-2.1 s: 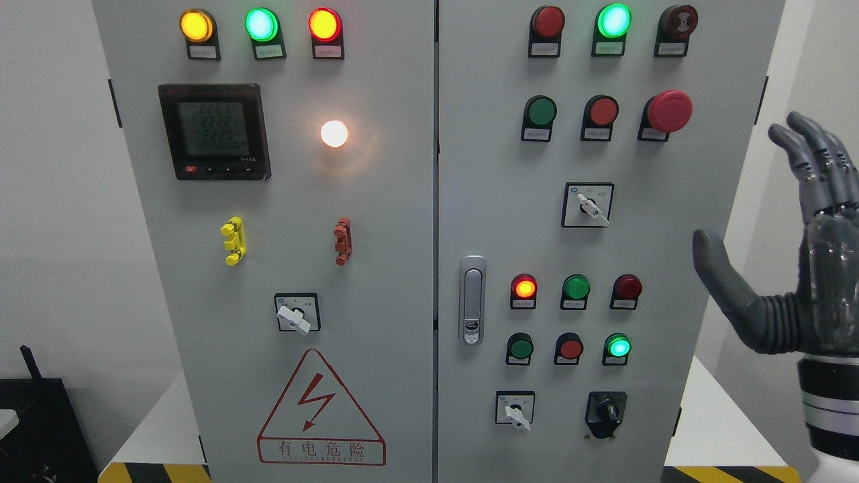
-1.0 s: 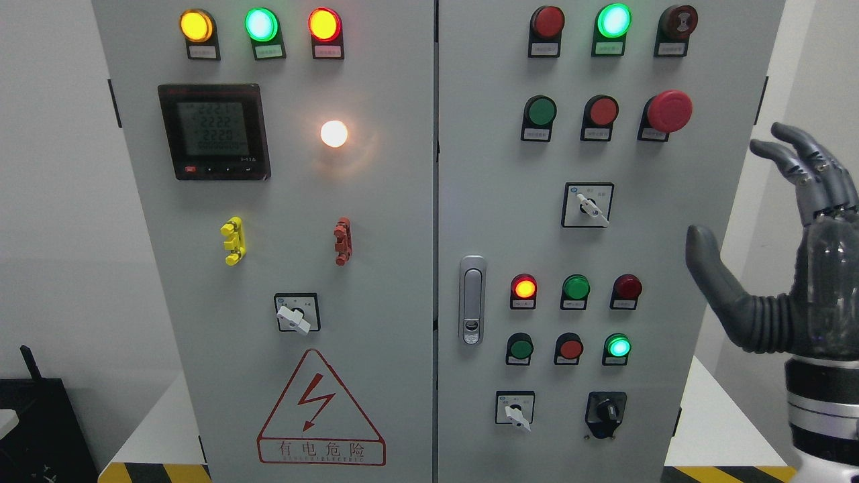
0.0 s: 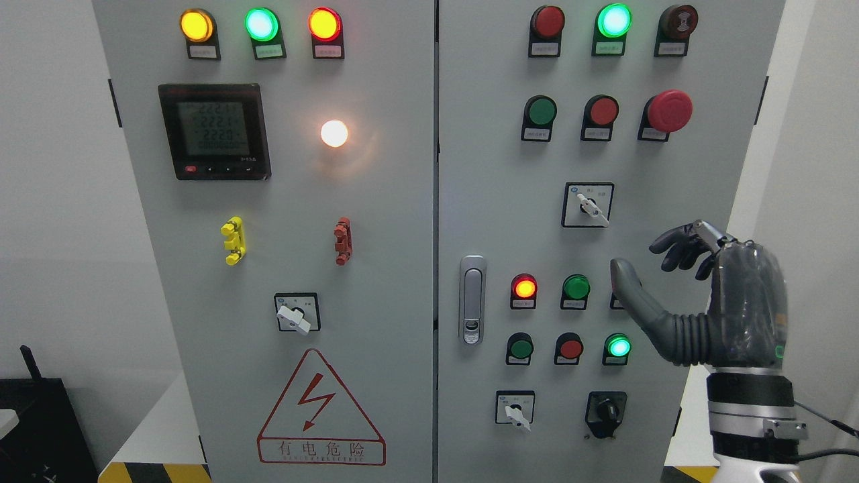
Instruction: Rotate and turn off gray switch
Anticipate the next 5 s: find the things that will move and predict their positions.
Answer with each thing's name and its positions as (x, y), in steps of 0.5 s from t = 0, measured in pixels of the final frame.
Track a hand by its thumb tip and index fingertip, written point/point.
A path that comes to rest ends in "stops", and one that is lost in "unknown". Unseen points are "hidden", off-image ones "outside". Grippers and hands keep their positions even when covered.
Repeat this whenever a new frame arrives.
gray robot hand: (619, 263)/(652, 248) (609, 258)/(648, 236) (600, 251)/(643, 226) (596, 236)/(637, 218) (591, 224)/(629, 211) (578, 224)/(615, 213) (570, 220)/(606, 210) (569, 216)/(604, 209) (570, 213)/(605, 209) stops

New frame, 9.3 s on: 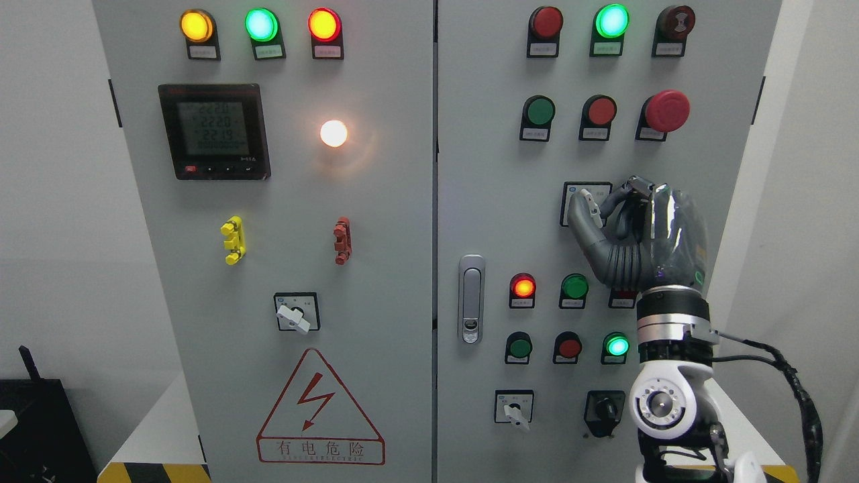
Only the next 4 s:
gray robot hand: (577, 199)/(601, 212) (574, 200)/(601, 214) (571, 201)/(600, 216) (568, 203)/(600, 217) (574, 206)/(607, 218) (578, 213)/(613, 223) (590, 236)/(626, 238) (591, 287)/(623, 243) (594, 326)/(629, 246)

